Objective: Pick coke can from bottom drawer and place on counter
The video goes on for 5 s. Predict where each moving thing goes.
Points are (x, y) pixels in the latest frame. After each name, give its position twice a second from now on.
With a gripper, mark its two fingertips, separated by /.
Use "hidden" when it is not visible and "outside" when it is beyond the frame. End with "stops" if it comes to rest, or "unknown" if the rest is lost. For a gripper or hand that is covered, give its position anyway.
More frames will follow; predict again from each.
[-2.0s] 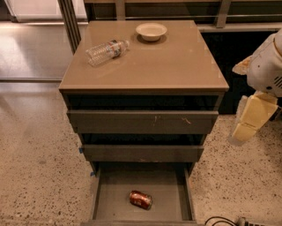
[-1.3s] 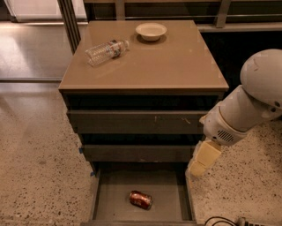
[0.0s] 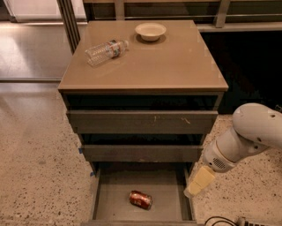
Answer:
robot gripper with yellow fingers: (187, 195)/(204, 152) (185, 201)/(201, 160) (182, 208)/(199, 167) (179, 211)/(196, 175) (176, 214)/(193, 182) (171, 220)/(186, 187) (163, 218)/(178, 186) (159, 216)/(175, 184) (158, 212)/(175, 181) (152, 210)/(171, 182) (146, 211)/(166, 184)

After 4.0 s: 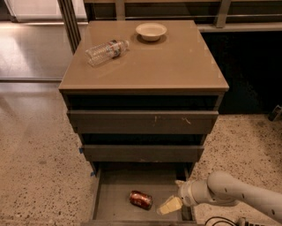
robot gripper with yellow fingers: (158, 212)/(175, 181) (152, 210)/(171, 182) (146, 211)/(166, 184) (141, 214)/(160, 187) (136, 218)/(155, 190) (135, 215)/(155, 189) (134, 213)/(155, 187) (131, 210)/(154, 186) (128, 208)/(152, 185) (126, 209)/(149, 187) (124, 210)/(147, 188)

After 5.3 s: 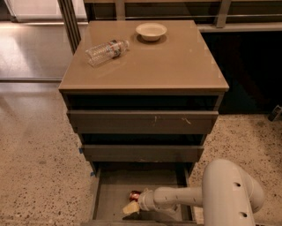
red coke can: (141, 200) (136, 201) (132, 204) (131, 205) (130, 207) (137, 204) (145, 200) (148, 197) (145, 201) stops
robot gripper with yellow fingers: (123, 211)/(146, 189) (125, 206)/(140, 193) (128, 203)/(137, 195) (128, 203)/(136, 196) (128, 203)/(134, 196) (136, 196)/(140, 192) (150, 185)/(151, 182) (150, 185)/(151, 182) (149, 185)/(150, 182) (147, 188)/(152, 181) (145, 193)/(159, 178)

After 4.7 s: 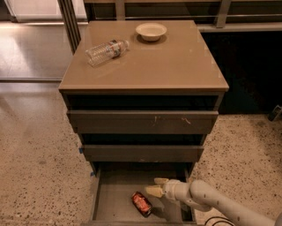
red coke can: (142, 204) (144, 201) (144, 200) (143, 200) (141, 200) (139, 201) (137, 202) (136, 204) (130, 208) stops
robot gripper with yellow fingers: (145, 190)/(155, 180) (144, 194)/(162, 176) (139, 202)/(160, 180) (133, 210)/(154, 188) (126, 218)/(149, 196) (124, 218)/(147, 196) (123, 217)/(145, 195) (125, 213)/(140, 199) (127, 210)/(135, 202) stops

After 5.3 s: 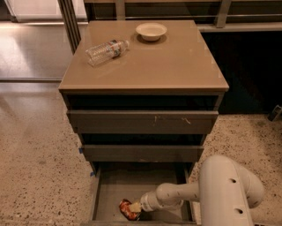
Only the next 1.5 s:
red coke can: (130, 210) (145, 197) (159, 196) (172, 198)
robot gripper with yellow fingers: (129, 208)/(134, 203) (144, 192)/(148, 187) (156, 183)/(157, 180) (155, 184)/(156, 181)

